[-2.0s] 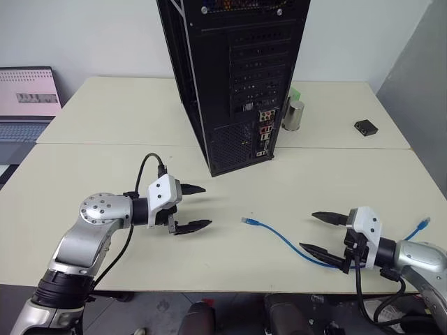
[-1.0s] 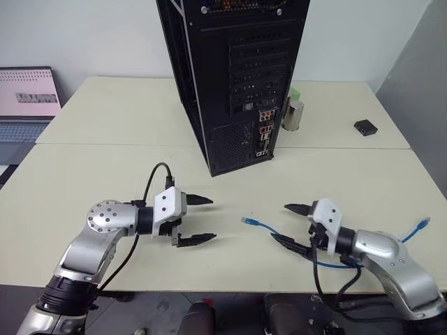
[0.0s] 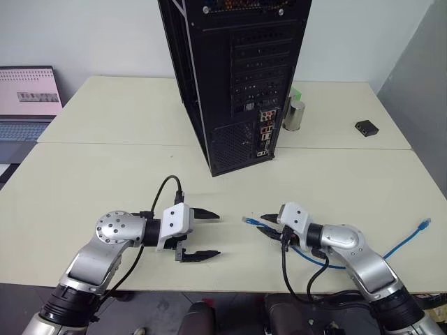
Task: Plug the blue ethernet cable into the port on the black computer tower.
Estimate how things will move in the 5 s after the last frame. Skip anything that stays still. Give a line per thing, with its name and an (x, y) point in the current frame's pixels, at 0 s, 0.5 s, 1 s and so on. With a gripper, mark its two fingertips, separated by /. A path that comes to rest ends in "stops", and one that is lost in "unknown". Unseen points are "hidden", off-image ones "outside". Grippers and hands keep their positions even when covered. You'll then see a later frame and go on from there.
blue ethernet cable: (337, 266) (336, 263) (334, 261) (332, 260) (332, 260) (333, 260) (335, 258) (337, 257) stops
left gripper: (220, 217)/(221, 252) (228, 209)/(228, 241) (234, 210)/(234, 235) (238, 216)/(237, 226) (239, 218)/(238, 225) (239, 217)/(238, 224) (244, 210)/(243, 217) (249, 203)/(247, 210) (251, 199)/(248, 206) (251, 197)/(248, 205) (252, 188)/(248, 205)
right gripper: (260, 216)/(256, 227) (256, 218)/(255, 223) (252, 219)/(251, 224) (249, 219)/(248, 225) (249, 218)/(248, 226) (251, 214)/(249, 231) (254, 209)/(249, 224) (257, 203)/(250, 218) (256, 201)/(252, 210) (257, 200)/(254, 206) (256, 200)/(255, 204)

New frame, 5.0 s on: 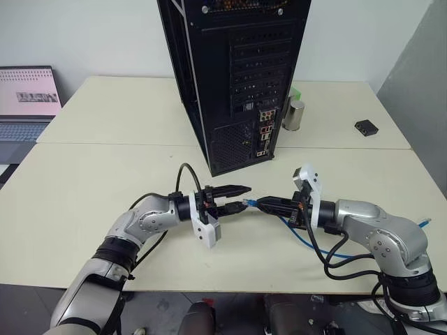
blue ethernet cable: (337, 255) (335, 240) (335, 221) (332, 218) stops
left gripper: (252, 188)/(248, 205) (226, 169)/(239, 192) (222, 156)/(247, 172) (222, 149)/(249, 167) stops
right gripper: (256, 200)/(255, 204) (266, 169)/(265, 173) (277, 137)/(275, 141) (273, 135)/(272, 138) stops

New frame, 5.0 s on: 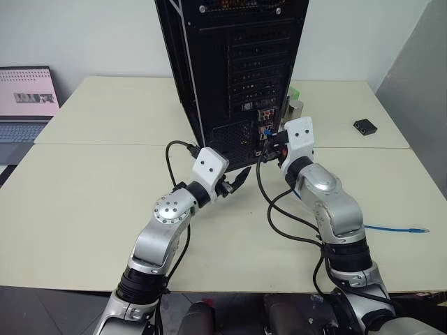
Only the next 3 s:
blue ethernet cable: (330, 217) (329, 217) (328, 216) (324, 215) (319, 213) (315, 211) (320, 214)
left gripper: (225, 149)/(251, 167) (225, 149)/(252, 167) (225, 149)/(252, 167) (224, 148)/(251, 165) (221, 144)/(248, 162) stops
right gripper: (270, 133)/(269, 137) (269, 134)/(267, 137) (268, 134)/(266, 137) (264, 134)/(262, 136) (259, 132)/(257, 135) (256, 131)/(254, 134) (267, 133)/(260, 142)

